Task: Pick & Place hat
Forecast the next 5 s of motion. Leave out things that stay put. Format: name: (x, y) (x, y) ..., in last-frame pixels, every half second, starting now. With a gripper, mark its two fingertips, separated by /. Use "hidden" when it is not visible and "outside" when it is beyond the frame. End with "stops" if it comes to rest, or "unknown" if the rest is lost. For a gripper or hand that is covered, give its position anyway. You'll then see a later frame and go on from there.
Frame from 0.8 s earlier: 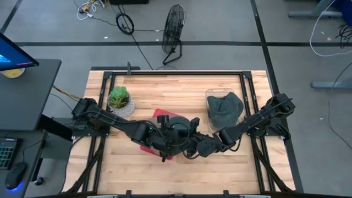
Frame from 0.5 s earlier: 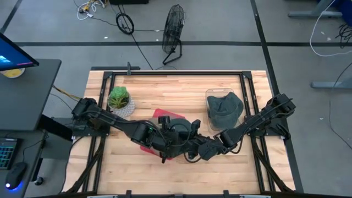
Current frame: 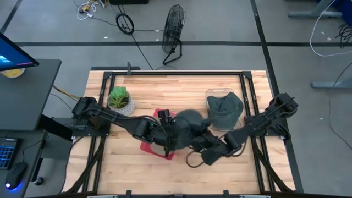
dark teal baseball cap: (188, 128) (217, 110) (225, 112) (225, 113) (225, 114) (225, 114) (221, 115) (217, 115) (213, 116) stops
dark teal baseball cap: (225, 111) (225, 111) (225, 111) (225, 111) (225, 111) (224, 111) (218, 112) (215, 113) (211, 114) stops
clear plastic container: (222, 111) (222, 111) (222, 111) (222, 111) (222, 111) (221, 111) (216, 111) (213, 112) (210, 113) stops
robot's left gripper: (176, 123)/(178, 131) (176, 122)/(178, 130) (176, 122)/(178, 130) (176, 122)/(178, 130) (176, 122)/(178, 130) (176, 122)/(178, 130) (176, 122)/(178, 130) (176, 122)/(178, 130) (176, 122)/(178, 130) (176, 122)/(178, 130) (167, 117)/(170, 125)
robot's right gripper: (189, 126)/(189, 126) (216, 105)/(216, 105) (228, 106)/(228, 106) (226, 113)/(227, 108) (226, 101)/(231, 95) (239, 107)/(240, 107) (228, 104)/(229, 104) (221, 101)/(221, 101) (211, 107)/(211, 107) (208, 114)/(208, 114) (206, 113)/(206, 112)

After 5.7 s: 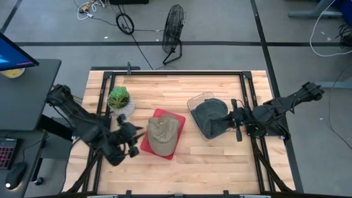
robot's left gripper: (143, 126)/(145, 131) (147, 108)/(148, 111) (139, 117)/(139, 119) (132, 114)/(132, 116) (134, 120)/(134, 122) (135, 124)/(134, 126) stops
robot's right gripper: (216, 122)/(216, 122) (222, 116)/(222, 116) (225, 116)/(225, 116) (227, 111)/(227, 111) (222, 117)/(222, 116) stops

